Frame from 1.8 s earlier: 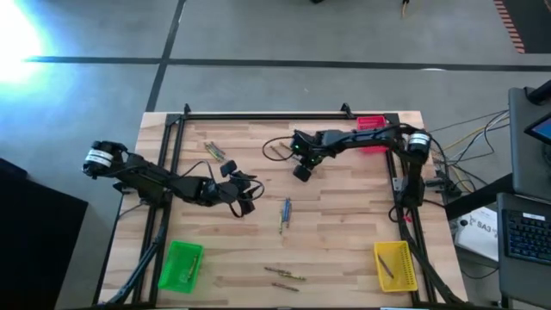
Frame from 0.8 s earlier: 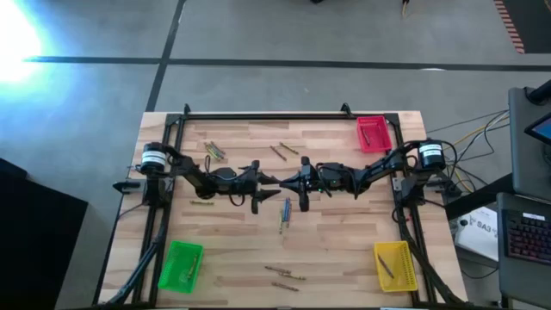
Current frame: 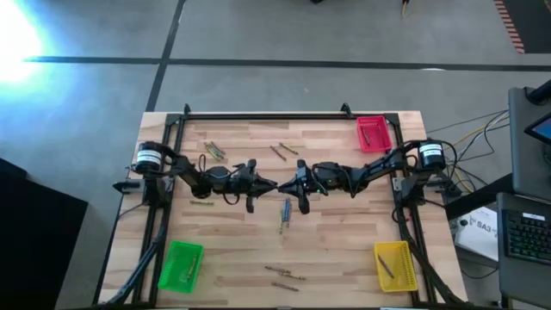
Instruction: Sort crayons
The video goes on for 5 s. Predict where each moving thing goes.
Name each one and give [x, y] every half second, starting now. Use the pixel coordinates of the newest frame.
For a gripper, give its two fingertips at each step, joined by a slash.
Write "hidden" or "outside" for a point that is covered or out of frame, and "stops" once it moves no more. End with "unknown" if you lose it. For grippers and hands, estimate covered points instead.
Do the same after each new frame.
green crayon: [276, 187] [257, 200] hidden hidden [178, 257] [181, 260] stops
robot's left gripper: [277, 184]/[277, 185] [257, 194]/[257, 194] [210, 212]/[210, 212] [183, 239]/[183, 239] [185, 255]/[185, 256] [190, 250]/[190, 255] [223, 215]/[223, 222] [222, 191]/[223, 198] [207, 169]/[209, 176] stops
robot's right gripper: [279, 190]/[279, 189] [286, 178]/[288, 173] [294, 177]/[296, 173] [297, 180]/[299, 176] [298, 181]/[300, 176] [300, 180]/[303, 174] [292, 174]/[294, 169] [254, 172]/[257, 166] [225, 180]/[228, 174] [216, 186]/[218, 181] [220, 189]/[221, 185]

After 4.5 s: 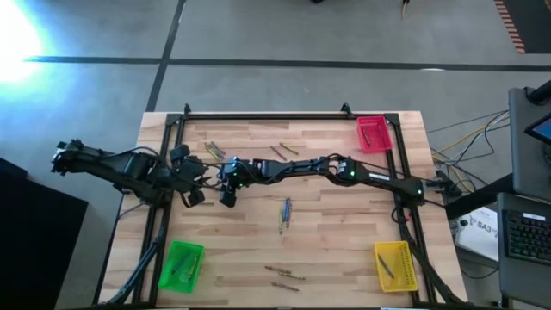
red crayon: [210, 187] [212, 187] [222, 183] hidden hidden hidden hidden hidden hidden [374, 139] hidden
robot's left gripper: [208, 169]/[210, 176] [208, 169]/[211, 176] [208, 168]/[211, 174] [211, 175]/[214, 181] [227, 181]/[230, 187] [241, 175]/[244, 181] [242, 177]/[245, 182] [241, 176]/[245, 182] [241, 176]/[245, 181] [240, 172]/[244, 177] [224, 164]/[229, 167]
robot's right gripper: [216, 187]/[218, 181] [220, 189]/[221, 186] [228, 188]/[228, 188] [267, 191]/[267, 191] [326, 161]/[326, 161] [364, 150]/[364, 150] [378, 140]/[378, 140] [379, 141]/[381, 141] [349, 142]/[356, 140] [292, 160]/[296, 156] [257, 153]/[261, 149]

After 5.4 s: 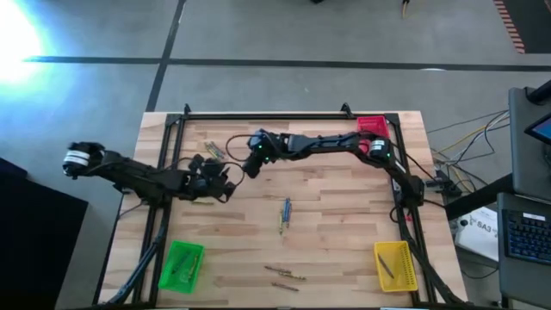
yellow crayon: hidden [288, 148] [288, 148] hidden hidden hidden hidden hidden hidden [394, 260] [394, 260]
robot's left gripper: [226, 165]/[229, 167] [229, 174]/[231, 176] [236, 176]/[237, 178] [237, 177]/[239, 179] [239, 178]/[241, 179] [250, 176]/[251, 177] [276, 182]/[276, 184] [277, 204]/[276, 206] [278, 192]/[278, 194] [274, 169]/[274, 171] [272, 169]/[273, 170]
robot's right gripper: [248, 157]/[252, 152] [275, 149]/[278, 145] [288, 148]/[290, 145] [291, 152]/[291, 152] [304, 165]/[304, 165] [334, 184]/[334, 184] [362, 207]/[362, 207] [383, 235]/[383, 235] [396, 259]/[398, 258] [370, 245]/[375, 239] [331, 184]/[337, 178]

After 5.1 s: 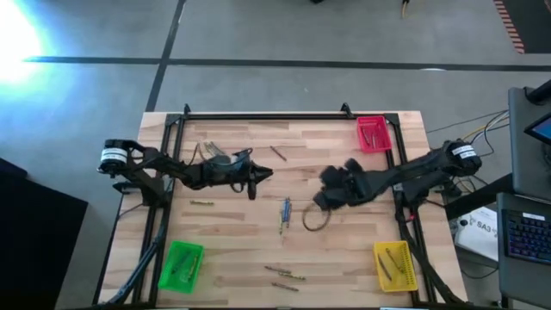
yellow crayon: [216, 152] [216, 152] [216, 152] hidden hidden hidden hidden hidden hidden hidden [253, 152]
robot's left gripper: [272, 171]/[273, 172] [257, 159]/[259, 161] [258, 152]/[263, 156] [229, 143]/[238, 147] [218, 149]/[227, 151] [219, 146]/[228, 148] [216, 147]/[225, 148] [222, 150]/[228, 150] [234, 148]/[236, 149] [238, 152]/[238, 152] [247, 156]/[247, 156]
robot's right gripper: [323, 180]/[328, 175] [292, 158]/[297, 152] [298, 158]/[303, 153] [301, 159]/[305, 154] [300, 158]/[304, 153] [301, 159]/[305, 154] [301, 158]/[304, 154] [301, 158]/[304, 154] [301, 158]/[304, 154] [300, 154]/[303, 149] [305, 152]/[309, 147]

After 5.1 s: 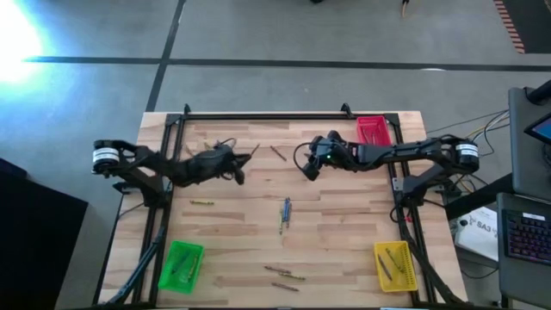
yellow crayon: [253, 152] [257, 160] [260, 165] [262, 168] [263, 169] [270, 171] [278, 173] [284, 174] hidden hidden hidden
robot's left gripper: [250, 156]/[250, 156] [256, 166]/[256, 166] [258, 170]/[258, 170] [260, 172]/[260, 172] [260, 172]/[260, 172] [263, 177]/[263, 177] [263, 175]/[263, 177] [260, 167]/[263, 174] [262, 165]/[265, 171] stops
robot's right gripper: [305, 154]/[309, 149] [273, 162]/[275, 157] [273, 162]/[275, 156] [273, 165]/[275, 158] [269, 172]/[270, 165] [265, 174]/[265, 170] [267, 174]/[267, 174] [288, 173]/[288, 172] [307, 184]/[308, 183] [334, 211]/[334, 211] [339, 225]/[339, 225]

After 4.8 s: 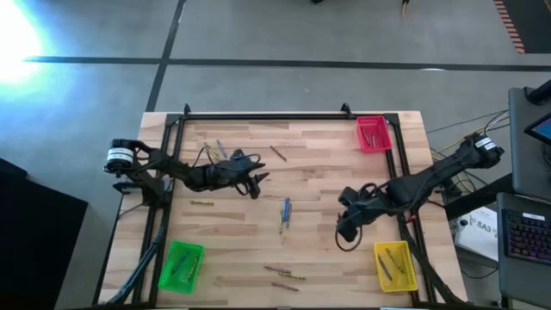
yellow crayon: [281, 222] [281, 222] [281, 222] [281, 222] [281, 222] [281, 222] hidden hidden hidden [318, 239] [328, 245]
blue crayon: [286, 209] [286, 209] [286, 209] [286, 209] [286, 209] [286, 209] hidden [300, 214] [312, 216] hidden [341, 221]
blue crayon: [288, 213] [288, 213] [288, 213] [288, 213] [288, 213] [288, 213] hidden [304, 214] [318, 216] hidden [346, 222]
red crayon: [288, 217] [288, 217] [288, 217] [288, 217] [288, 217] [288, 217] hidden [312, 220] [334, 220] [357, 220] [375, 220]
robot's left gripper: [265, 165]/[269, 172] [264, 166]/[267, 172] [264, 168]/[266, 173] [267, 169]/[270, 174] [272, 178]/[273, 184] [267, 175]/[269, 181] stops
robot's right gripper: [339, 222]/[339, 222] [353, 233]/[353, 233] [382, 267]/[384, 265] [372, 250]/[378, 243] [318, 206]/[324, 199] [298, 206]/[301, 200] [275, 217]/[277, 211] [280, 219]/[282, 214] [284, 215]/[283, 211] [326, 220]/[325, 216] [366, 208]/[368, 205]

